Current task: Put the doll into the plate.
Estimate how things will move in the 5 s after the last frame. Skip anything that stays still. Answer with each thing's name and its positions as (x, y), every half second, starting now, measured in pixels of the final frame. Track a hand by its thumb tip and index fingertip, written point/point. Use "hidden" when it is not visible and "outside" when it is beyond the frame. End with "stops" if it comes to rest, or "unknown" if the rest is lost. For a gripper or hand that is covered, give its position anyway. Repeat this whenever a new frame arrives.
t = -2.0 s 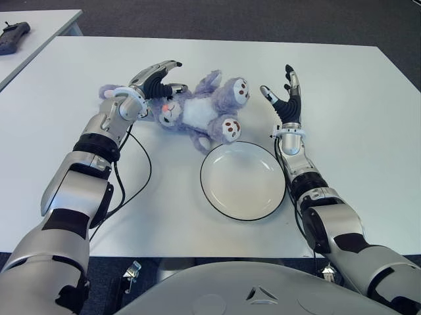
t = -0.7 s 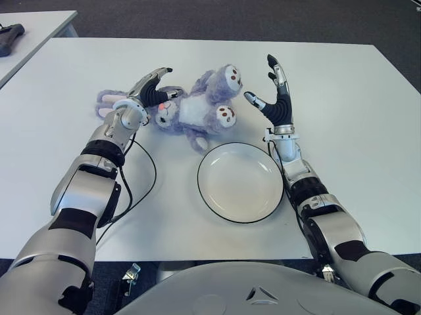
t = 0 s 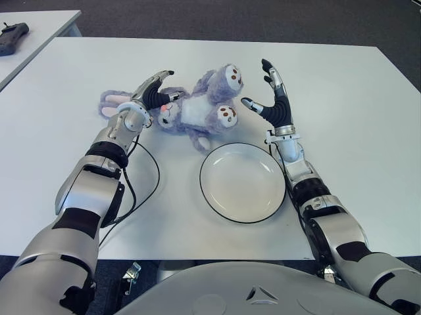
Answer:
right robot hand: (241, 99)/(262, 59) (243, 99)/(261, 62) (241, 101)/(254, 64) (243, 103)/(257, 64) (246, 105)/(259, 65) (245, 106)/(258, 67) (244, 107)/(257, 70) (238, 113)/(246, 76) (232, 118)/(239, 81) (234, 111)/(240, 71) (239, 96)/(247, 56)

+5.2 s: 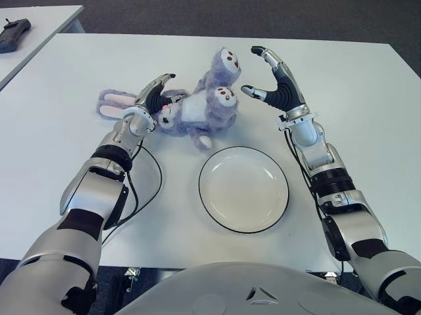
purple plush rabbit doll: (186, 102) (186, 102) (187, 103) (189, 104) (189, 104) (190, 105) (191, 105) (193, 105) (196, 106) stops
left robot hand: (185, 97)/(176, 75) (185, 97)/(176, 75) (186, 96)/(177, 74) (187, 96)/(179, 73) (188, 95)/(180, 72) (189, 94)/(181, 72) (190, 94)/(183, 72) (192, 93)/(186, 73) (195, 93)/(190, 74) (197, 95)/(194, 77) (199, 97)/(198, 82)
right robot hand: (241, 88)/(251, 49) (244, 83)/(255, 41) (240, 85)/(248, 44) (235, 88)/(242, 47) (231, 90)/(235, 50) (227, 92)/(231, 52) (225, 96)/(227, 55) (217, 99)/(221, 58) (210, 100)/(215, 60) (207, 99)/(213, 59) (208, 94)/(213, 62)

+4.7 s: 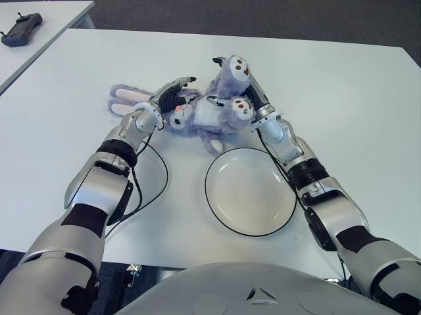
purple plush rabbit doll: (198, 106) (199, 105) (199, 104) (200, 104) (200, 103) (201, 103) (202, 102) (203, 101) (204, 97) (206, 91) (208, 82)
white plate with dark rim: (250, 192) (250, 192) (249, 192) (245, 192) (241, 193) (240, 194) (241, 195) (241, 195) (241, 195) (239, 195) (237, 195)
left robot hand: (198, 96)/(196, 79) (200, 97)/(199, 84) (201, 97)/(201, 89) (201, 97)/(200, 93) (201, 98)/(202, 96) (201, 98)/(203, 96) (202, 97)/(204, 96) (202, 96)/(203, 95) (202, 93)/(204, 91) (204, 85)/(206, 84) (205, 74)/(208, 74)
right robot hand: (207, 98)/(212, 59) (209, 91)/(214, 64) (213, 86)/(216, 71) (219, 85)/(217, 77) (220, 84)/(217, 76) (221, 83)/(218, 74) (223, 82)/(220, 73) (223, 80)/(220, 72) (225, 75)/(221, 67) (228, 67)/(224, 59) (232, 56)/(228, 47)

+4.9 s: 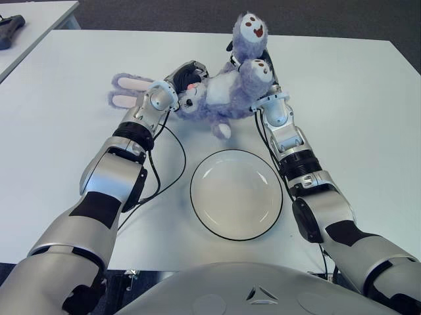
purple plush rabbit doll: (208, 83) (208, 76) (209, 71) (210, 67) (212, 65) (215, 67) (218, 76) (221, 85) (221, 96) (221, 110) (221, 123)
left robot hand: (205, 75)/(208, 76) (205, 66)/(208, 67) (206, 58)/(210, 61) (207, 52)/(211, 54) (209, 49)/(213, 51) (212, 48)/(216, 51) (213, 56)/(217, 58) (215, 64)/(219, 66) (217, 73)/(220, 74) (218, 85)/(221, 86) (219, 96)/(222, 98)
right robot hand: (232, 58)/(228, 49) (233, 48)/(229, 40) (235, 41)/(231, 33) (237, 35)/(233, 26) (240, 31)/(235, 22) (243, 33)/(237, 23) (246, 45)/(240, 33) (250, 56)/(243, 44) (251, 69)/(245, 56) (251, 84)/(245, 71) (250, 98)/(243, 85)

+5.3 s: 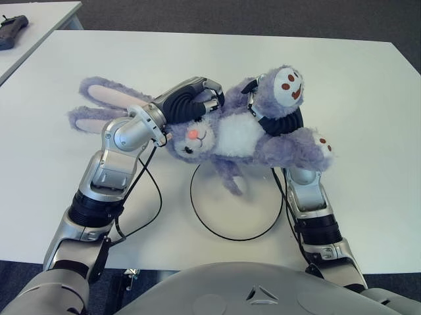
purple plush rabbit doll: (221, 131) (222, 138) (224, 151) (223, 157) stops
white plate with dark rim: (237, 195) (239, 195) (240, 194) (239, 193) (235, 190) (233, 187) (232, 186) stops
left robot hand: (219, 102)/(222, 105) (219, 109)/(223, 111) (220, 121)/(224, 123) (220, 126)/(225, 128) (219, 126)/(224, 128) (218, 126)/(223, 129) (217, 126)/(222, 129) (216, 126)/(220, 130) (216, 126)/(220, 129) (216, 125)/(221, 127) (215, 124)/(222, 123)
right robot hand: (249, 105)/(243, 92) (251, 112)/(244, 98) (251, 126)/(244, 112) (251, 132)/(244, 119) (250, 133)/(243, 120) (248, 134)/(242, 121) stops

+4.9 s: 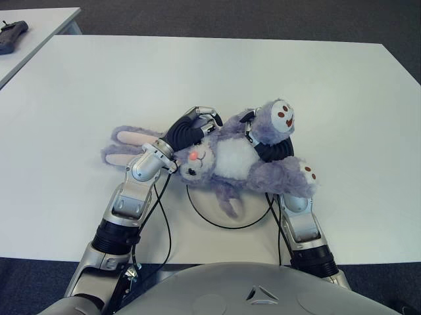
purple plush rabbit doll: (222, 156) (223, 155) (223, 154) (224, 154) (225, 154) (226, 152) (227, 149) (227, 146) (226, 143) (224, 138) (220, 135)
white plate with dark rim: (230, 184) (229, 182) (229, 181) (228, 179) (227, 178) (229, 175) (231, 171) (231, 169) (229, 170) (226, 170) (224, 170)
left robot hand: (215, 124)/(222, 125) (216, 124)/(221, 115) (217, 125)/(220, 105) (217, 123)/(216, 94) (216, 122)/(212, 88) (211, 123)/(209, 87) (207, 122)/(206, 86) (202, 120)/(204, 81) (198, 114)/(202, 73) (191, 106)/(198, 67) (178, 95)/(189, 59)
right robot hand: (247, 132)/(240, 121) (246, 129)/(242, 114) (245, 127)/(244, 107) (248, 131)/(256, 91) (253, 135)/(267, 78) (259, 133)/(271, 74) (264, 129)/(274, 71) (268, 127)/(276, 69) (270, 125)/(276, 68) (279, 121)/(279, 69) (288, 115)/(285, 69)

